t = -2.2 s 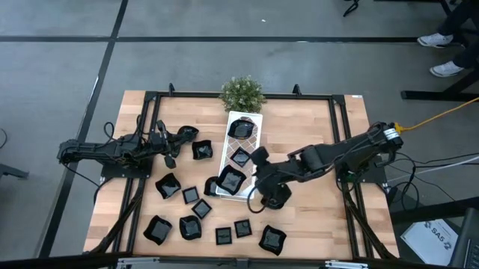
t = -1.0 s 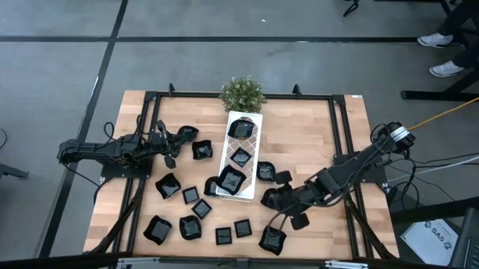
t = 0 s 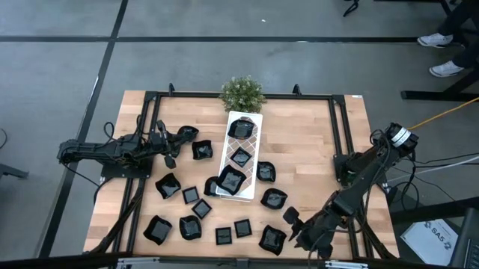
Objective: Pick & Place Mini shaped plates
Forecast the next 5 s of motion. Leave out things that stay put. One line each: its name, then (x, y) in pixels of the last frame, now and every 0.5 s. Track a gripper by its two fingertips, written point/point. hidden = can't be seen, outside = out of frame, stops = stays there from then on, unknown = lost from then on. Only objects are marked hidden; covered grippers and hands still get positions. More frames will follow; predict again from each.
large black square plate: (272, 240) (272, 240) (272, 240) (272, 239) (271, 238) (269, 231) (255, 210) (241, 185) (235, 177) (233, 177) (231, 179)
robot's right gripper: (293, 247)/(288, 241) (286, 252)/(281, 247) (281, 249)/(277, 244) (280, 245)/(279, 245) (279, 248)/(279, 247) (278, 239)/(277, 239) (263, 217)/(263, 216) (249, 191)/(249, 191) (243, 183)/(243, 183) stops

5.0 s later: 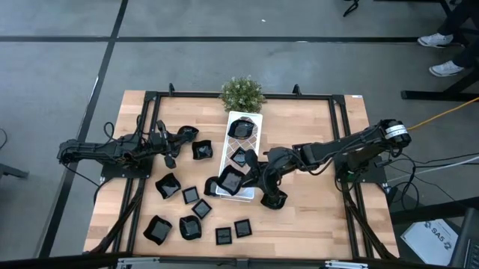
robot's right gripper: (242, 185)/(240, 182) (242, 186)/(239, 182) (246, 194)/(243, 188) (251, 191)/(249, 186) (251, 185)/(250, 179) (278, 176)/(278, 171) (276, 174)/(278, 170) (276, 172)/(279, 169) (274, 172)/(277, 170) stops

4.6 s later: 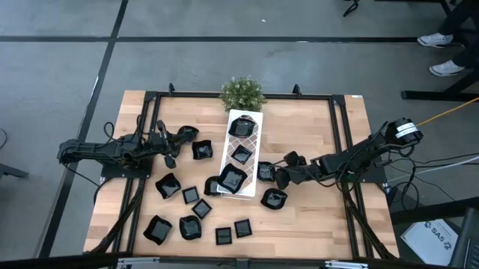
rounded black plate: (266, 171) (266, 171) (267, 176) (268, 171) (270, 161) (272, 149) (270, 140) (262, 132) (247, 129) (242, 126) (243, 126)
robot's right gripper: (273, 172)/(276, 170) (271, 174)/(274, 172) (272, 173)/(272, 172) (273, 169)/(273, 169) (279, 156)/(279, 156) (283, 145)/(283, 145) (279, 134)/(279, 134) (273, 126)/(273, 126) (254, 120)/(254, 120) (248, 114)/(248, 114) (249, 112)/(249, 111)

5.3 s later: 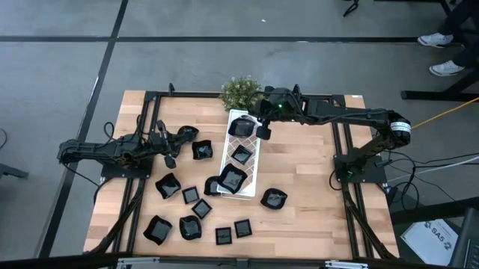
robot's right gripper: (249, 112)/(249, 111) (246, 121)/(246, 120) (244, 150)/(244, 143) (245, 183)/(241, 173) (256, 209)/(252, 199) (268, 224)/(264, 215) (277, 217)/(275, 208) (277, 216)/(276, 208) (276, 213)/(275, 207) (276, 210)/(276, 209) (278, 206)/(278, 206)

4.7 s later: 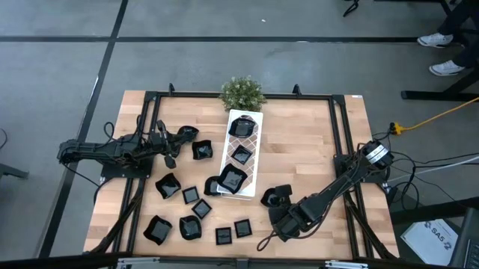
rounded black plate: (274, 199) (277, 193) (280, 185) (281, 174) (276, 162) (264, 149) (251, 137) (239, 127) stops
robot's right gripper: (276, 210)/(276, 209) (279, 205)/(279, 204) (283, 196)/(283, 196) (285, 186)/(285, 186) (280, 172)/(280, 172) (271, 157)/(271, 157) (260, 144)/(260, 144) (245, 136)/(245, 136) (249, 132)/(249, 132) (249, 132)/(249, 132) (250, 131)/(249, 127)

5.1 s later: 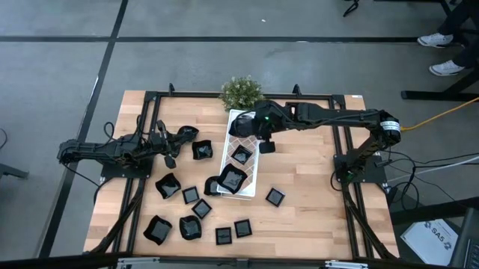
robot's right gripper: (250, 131)/(249, 126) (253, 137)/(253, 129) (255, 156)/(254, 148) (266, 174)/(265, 166) (275, 184)/(275, 176) (280, 199)/(281, 191) (277, 208)/(277, 200) (274, 211)/(275, 204) (273, 211)/(274, 204) (272, 207)/(274, 200) (272, 202)/(273, 201)

